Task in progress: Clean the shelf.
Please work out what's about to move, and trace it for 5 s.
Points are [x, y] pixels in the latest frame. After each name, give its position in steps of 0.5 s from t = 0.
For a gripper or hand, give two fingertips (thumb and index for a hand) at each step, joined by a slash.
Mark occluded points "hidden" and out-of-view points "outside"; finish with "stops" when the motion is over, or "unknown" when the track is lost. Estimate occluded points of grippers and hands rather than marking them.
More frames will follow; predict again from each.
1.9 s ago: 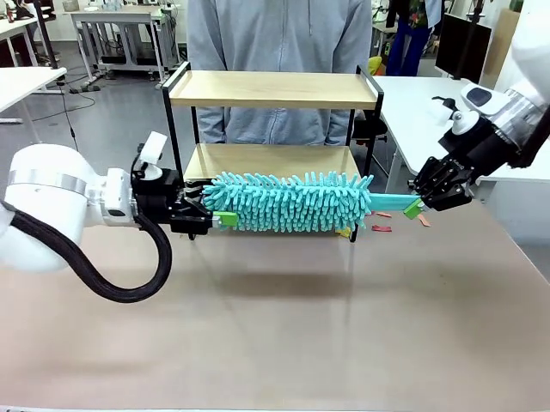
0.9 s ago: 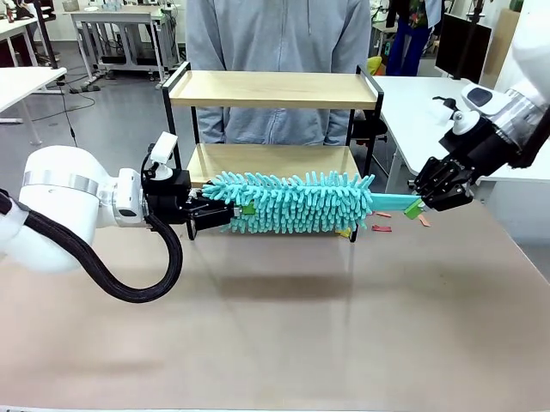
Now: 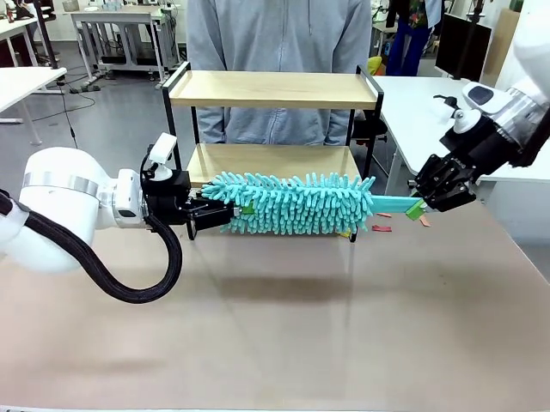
turquoise microfiber duster: [310, 204] [311, 205] [311, 205] [311, 205] [253, 120] [114, 31] [43, 16] [38, 49] [46, 87] [52, 102] [54, 112]
robot's left gripper: [259, 208]/[259, 204] [259, 209]/[259, 204] [259, 209]/[259, 204] [259, 209]/[259, 204] [214, 144]/[214, 140] outside outside outside [26, 105]/[19, 105] [34, 122]/[27, 121] [38, 122]/[31, 122]
robot's right gripper: [403, 198]/[416, 221] [432, 164]/[443, 182] [493, 135]/[506, 152] [495, 141]/[509, 158] stops

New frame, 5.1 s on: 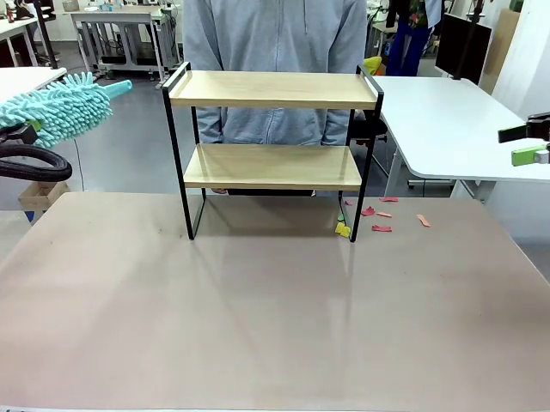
turquoise microfiber duster: [54, 112] [54, 112] [54, 112] [55, 111] [55, 110] [53, 110] [54, 117] [62, 115] [72, 112] hidden hidden
human hand: [224, 186]/[222, 191] [211, 182]/[207, 189] [188, 174]/[186, 182] [118, 131]/[128, 143] [99, 86]/[112, 102] [98, 85]/[111, 102] [98, 87]/[112, 105] [105, 87]/[118, 104] [117, 87]/[130, 105] outside outside
robot's left gripper: [37, 122]/[30, 122] [37, 122]/[30, 122] [37, 122]/[30, 122] [37, 122]/[30, 122] [37, 121]/[30, 121] [46, 121]/[11, 120] outside outside outside stops

